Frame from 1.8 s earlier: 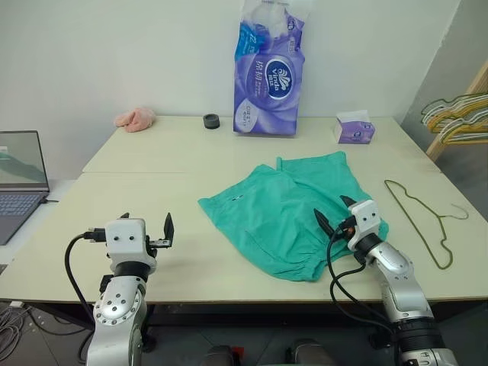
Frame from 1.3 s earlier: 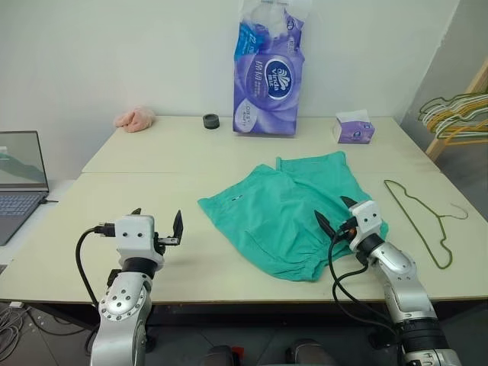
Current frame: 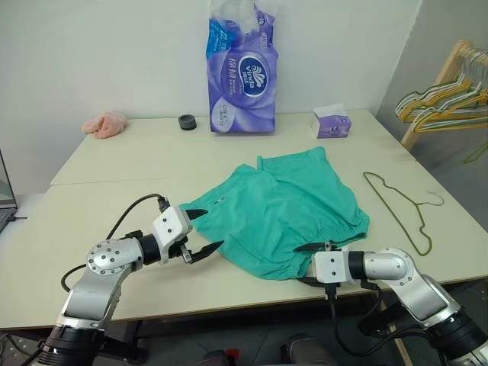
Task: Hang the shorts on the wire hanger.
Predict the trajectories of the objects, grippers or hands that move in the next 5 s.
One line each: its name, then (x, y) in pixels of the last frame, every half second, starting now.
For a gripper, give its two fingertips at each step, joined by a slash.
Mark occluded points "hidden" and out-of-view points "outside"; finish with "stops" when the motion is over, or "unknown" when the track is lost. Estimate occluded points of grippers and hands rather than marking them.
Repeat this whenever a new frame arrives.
teal shorts: (279, 212) (276, 208) (276, 207) (271, 205) (273, 203) (274, 203) (276, 212) (277, 190) (263, 182) (242, 200) (249, 220)
green wire hanger: (403, 209) (401, 207) (393, 202) (382, 196) (380, 195) (379, 195) (378, 194) (381, 194) (381, 194) (377, 194) (387, 200)
left gripper: (208, 211)/(224, 241) (211, 211)/(225, 242) (221, 212)/(229, 246) (225, 236)/(226, 271) (226, 225)/(230, 259) (220, 233)/(222, 252) (218, 253)/(219, 260) (226, 181)/(226, 186) (223, 176)/(223, 180) (212, 256)/(212, 260) (209, 285)/(209, 290)
right gripper: (294, 249)/(296, 278) (296, 250)/(295, 258) (306, 238)/(304, 247) (313, 218)/(309, 225) (315, 218)/(311, 225) (318, 220)/(314, 228) (332, 223)/(328, 233) (310, 167)/(307, 175) (283, 154)/(283, 160) (271, 194)/(274, 201) (291, 225)/(294, 232)

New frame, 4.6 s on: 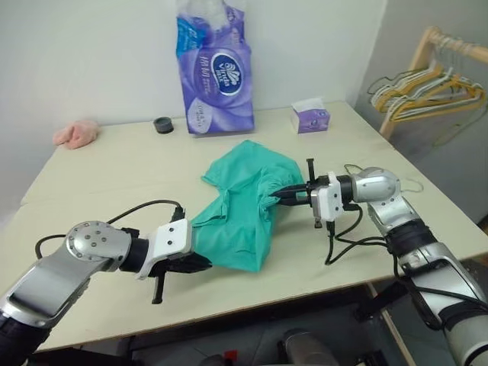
teal shorts: (242, 204) (251, 224) (258, 244) (254, 247) (250, 250) (248, 252) (244, 254) (240, 256) stops
green wire hanger: (384, 197) (388, 200) (390, 202) (390, 202) (390, 202) (389, 202) (382, 200) (376, 199) (355, 196) (313, 185) (271, 175)
left gripper: (212, 263)/(212, 267) (209, 291)/(209, 295) (206, 322)/(206, 327) (218, 283)/(223, 302) (231, 245)/(240, 276) (240, 221)/(252, 258) (248, 209)/(260, 245) (256, 196)/(268, 232) (247, 186)/(261, 218) (221, 176)/(237, 200) (195, 165)/(214, 181)
right gripper: (270, 194)/(274, 202) (296, 233)/(299, 240) (318, 268)/(321, 274) (329, 231)/(326, 246) (341, 194)/(332, 218) (358, 177)/(344, 198) (368, 189)/(361, 204) (378, 200)/(378, 210) (367, 198)/(369, 205) (329, 179)/(330, 185) (291, 161)/(291, 165)

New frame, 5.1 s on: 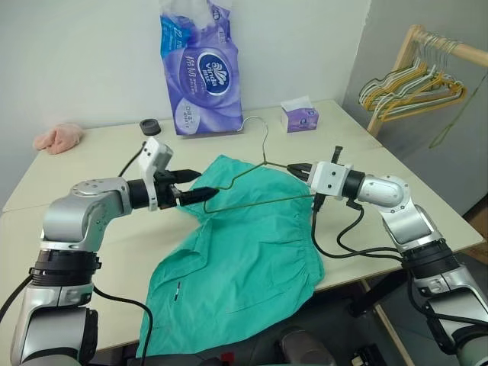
green wire hanger: (267, 181) (251, 186) (246, 186) (250, 190) (260, 201) (265, 210) (266, 213) (284, 203) (342, 217) (369, 241) (373, 249)
left gripper: (202, 175)/(220, 191) (213, 199)/(226, 219) (217, 213)/(223, 224) (224, 221)/(226, 226) (225, 227)/(226, 233) (225, 231)/(226, 237) (223, 232)/(225, 238) (211, 198)/(219, 214) (204, 201)/(212, 220) (212, 210)/(218, 231) (214, 206)/(221, 227)
right gripper: (287, 165)/(287, 169) (271, 165)/(272, 169) (267, 166)/(267, 172) (274, 178)/(275, 190) (289, 190)/(290, 216) (297, 206)/(298, 227) (296, 222)/(296, 226) (314, 226)/(314, 230) (358, 255)/(357, 258) (381, 286)/(381, 290) (382, 293)/(382, 297)

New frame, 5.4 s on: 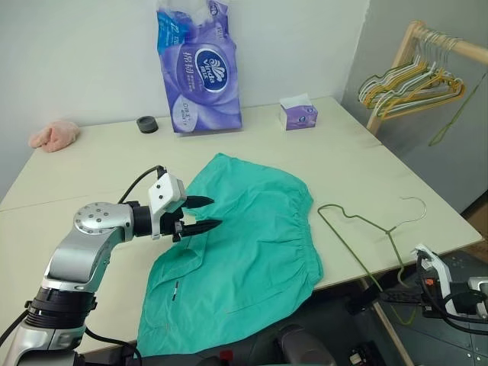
teal shorts: (236, 256) (236, 256) (236, 255) (235, 252) (229, 253) (224, 257) stops
green wire hanger: (374, 251) (359, 241) (335, 227) (312, 210) (285, 200) (263, 199) (250, 207) (242, 211) (240, 210) (240, 206) (241, 205)
left gripper: (214, 201)/(223, 221) (209, 197)/(217, 217) (204, 189)/(213, 207) (200, 179)/(211, 197) (198, 152)/(214, 178) (207, 159)/(217, 193) (218, 199)/(218, 223) (215, 218)/(215, 222) stops
right gripper: (379, 294)/(379, 298) (367, 285)/(367, 290) (342, 271)/(342, 275) (316, 245)/(316, 249) (304, 231)/(304, 235) (295, 222)/(295, 226) (290, 219)/(290, 223) (291, 217)/(291, 227) (320, 212)/(320, 239) (317, 224)/(310, 257) (297, 240)/(285, 268)

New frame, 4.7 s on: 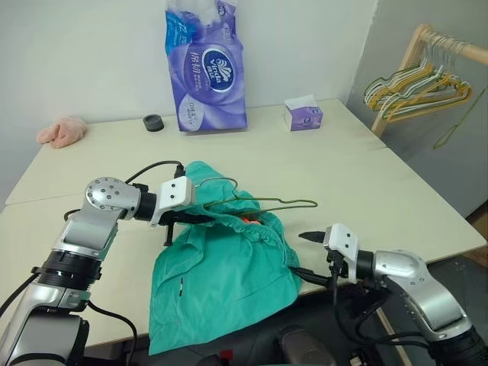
teal shorts: (223, 261) (224, 260) (240, 259) (246, 261) (249, 263) (251, 261) (259, 255) stops
green wire hanger: (240, 206) (241, 204) (242, 202) (233, 220) (234, 227) (232, 228) (237, 227) (241, 226) (247, 229) stops
left gripper: (216, 218)/(216, 221) (216, 216)/(216, 219) (214, 223)/(214, 226) (201, 236)/(201, 240) (202, 243)/(202, 247) (199, 241)/(199, 245) (207, 237)/(207, 240) (212, 235)/(212, 239) (213, 238)/(213, 241) stops
right gripper: (298, 236)/(288, 268) (296, 243)/(283, 268) (317, 240)/(316, 247) (326, 237)/(323, 244) (329, 238)/(326, 245) (322, 234)/(319, 241) (308, 217)/(304, 224) (300, 214)/(295, 228) (311, 214)/(307, 244) (304, 217)/(301, 243) (294, 220)/(296, 235)

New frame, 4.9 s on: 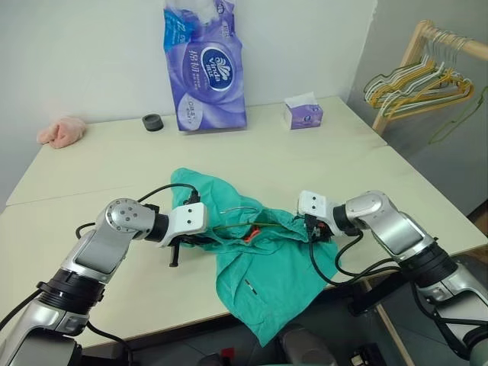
teal shorts: (262, 252) (260, 252) (267, 248) (276, 245) (283, 246) (288, 248) (287, 246) (286, 239) (301, 239) (373, 230) (442, 175)
green wire hanger: (249, 230) (247, 224) (255, 209) (264, 200) (275, 200) (286, 202) (283, 197) (283, 187) (318, 190) (414, 187) hidden
left gripper: (216, 239)/(216, 242) (218, 232)/(218, 236) (200, 202)/(208, 221) (191, 189)/(201, 212) (191, 192)/(198, 208) (192, 198)/(195, 205) (195, 196)/(199, 204) (184, 199)/(194, 211) (227, 205)/(233, 229) (282, 198)/(286, 226) (318, 181)/(324, 209)
right gripper: (294, 219)/(296, 236) (296, 222)/(298, 233) (301, 219)/(299, 226) (307, 215)/(305, 221) (316, 219)/(314, 225) (326, 225)/(324, 231) (323, 224)/(320, 230) (319, 217)/(316, 224) (343, 225)/(340, 231) (421, 232)/(419, 237) outside

